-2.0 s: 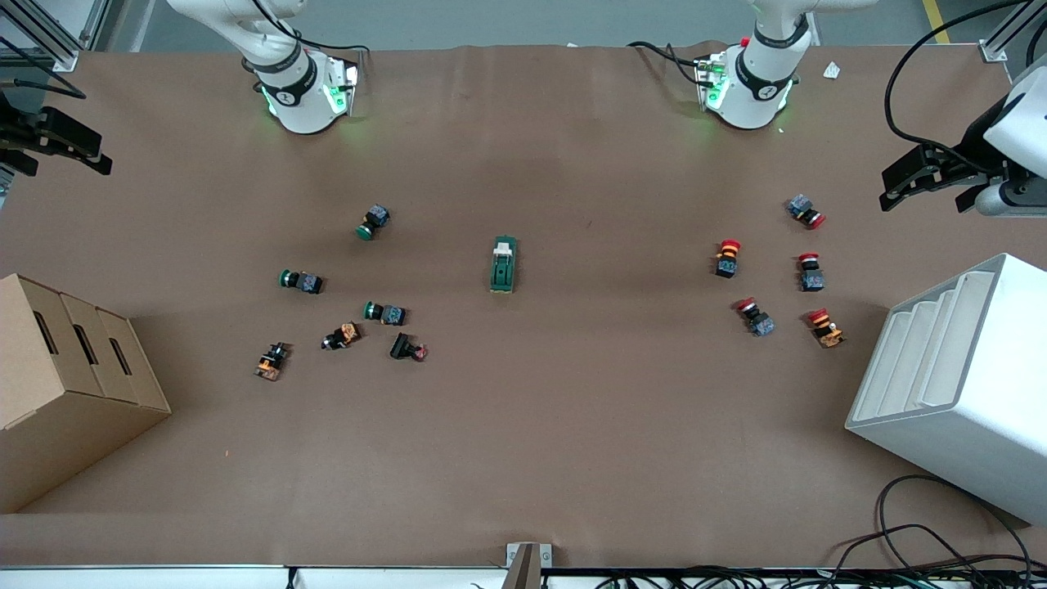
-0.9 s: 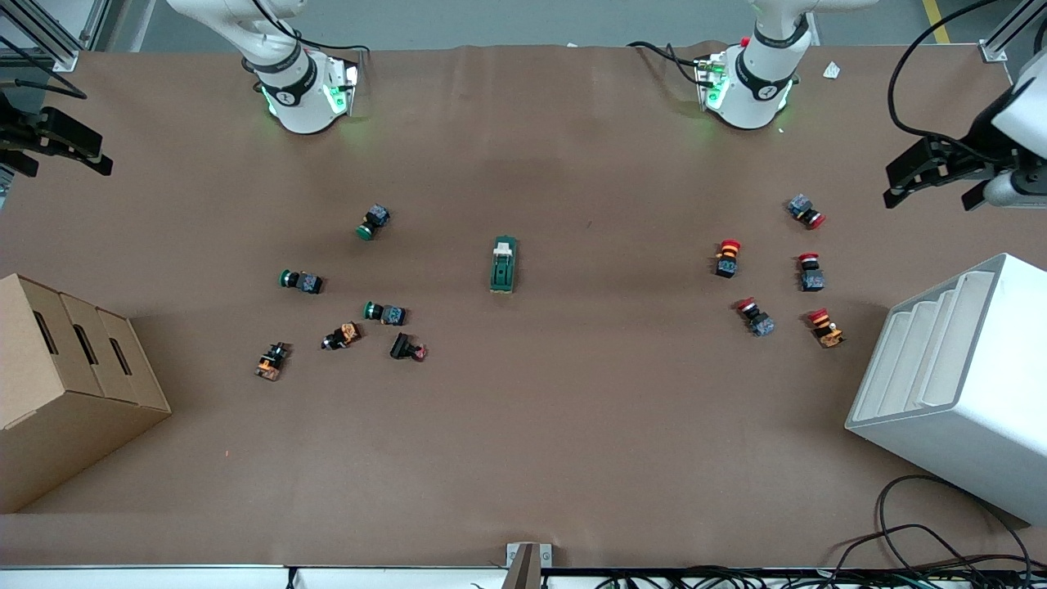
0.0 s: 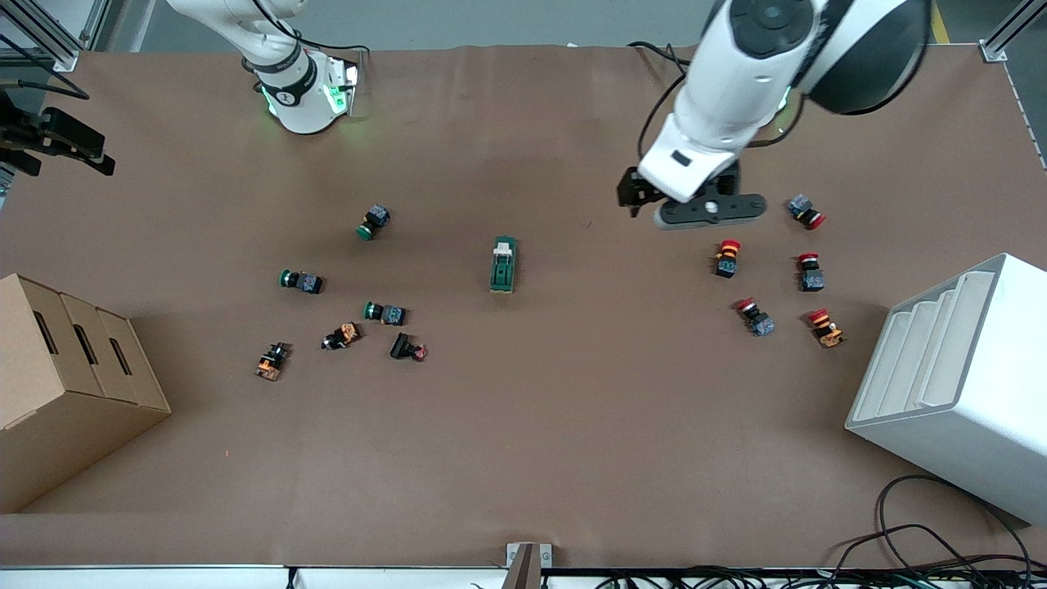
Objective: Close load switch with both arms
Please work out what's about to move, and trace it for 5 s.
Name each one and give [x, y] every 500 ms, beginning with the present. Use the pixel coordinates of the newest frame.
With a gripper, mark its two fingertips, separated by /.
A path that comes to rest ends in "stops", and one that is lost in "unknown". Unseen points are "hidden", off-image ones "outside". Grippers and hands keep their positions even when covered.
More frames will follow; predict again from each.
robot's left gripper: [633, 212]/[692, 207] [570, 201]/[623, 192] [521, 205]/[567, 194] [507, 212]/[547, 200] [497, 224]/[536, 216] [484, 233]/[524, 230] [482, 242]/[520, 244] [484, 250]/[522, 254] stops
robot's right gripper: [41, 169]/[110, 169] [24, 167]/[95, 168] [59, 204]/[125, 206] [232, 218]/[279, 237] [367, 239]/[404, 259] [440, 263]/[475, 281] [466, 266]/[500, 281] [480, 258]/[513, 272] [489, 256]/[520, 271] [494, 251]/[525, 267] [497, 249]/[527, 264]

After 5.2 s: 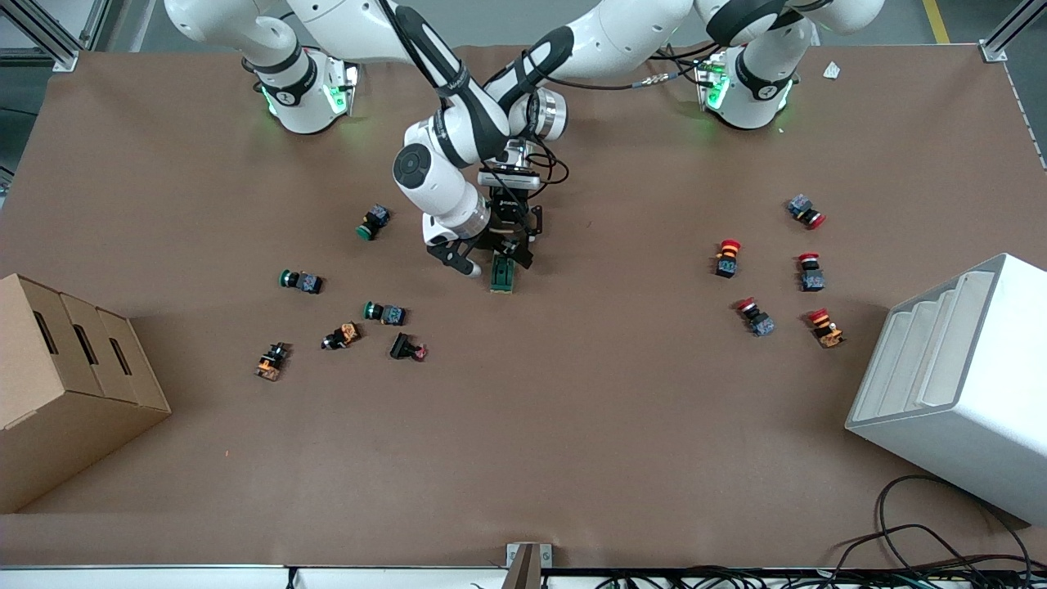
robot's right gripper: [497, 249]/[527, 265] [497, 249]/[527, 266] [495, 262]/[524, 280] [496, 266]/[525, 285] [496, 273]/[525, 293] [494, 276]/[524, 295] [468, 286]/[502, 306] [367, 306]/[410, 319] [200, 307]/[251, 318] [103, 280]/[162, 288] [79, 273]/[140, 278]

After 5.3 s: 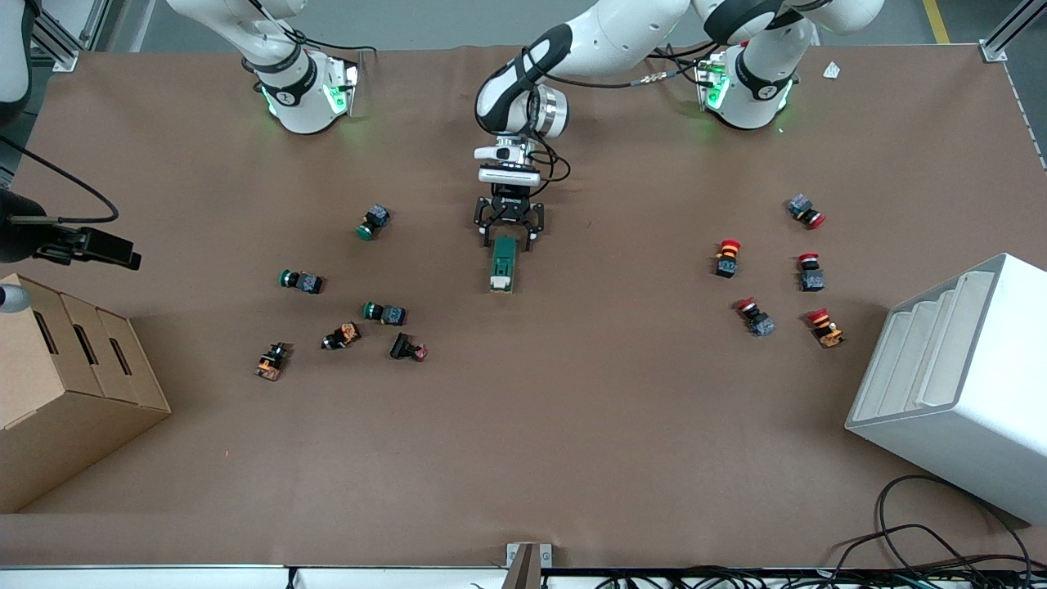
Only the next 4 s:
robot's left gripper: [487, 247]/[526, 251] [490, 246]/[528, 249] [494, 239]/[534, 236] [494, 244]/[537, 235] [528, 270]/[581, 261] [625, 306]/[686, 295] [762, 317]/[829, 309] [805, 263]/[876, 256] [836, 223]/[904, 218]
robot's right gripper: [71, 258]/[135, 263] [68, 250]/[132, 254] [51, 234]/[118, 239] [38, 214]/[107, 219] [44, 204]/[112, 209] [57, 188]/[123, 192] [55, 163]/[122, 166] [57, 163]/[124, 166] [48, 153]/[113, 157]

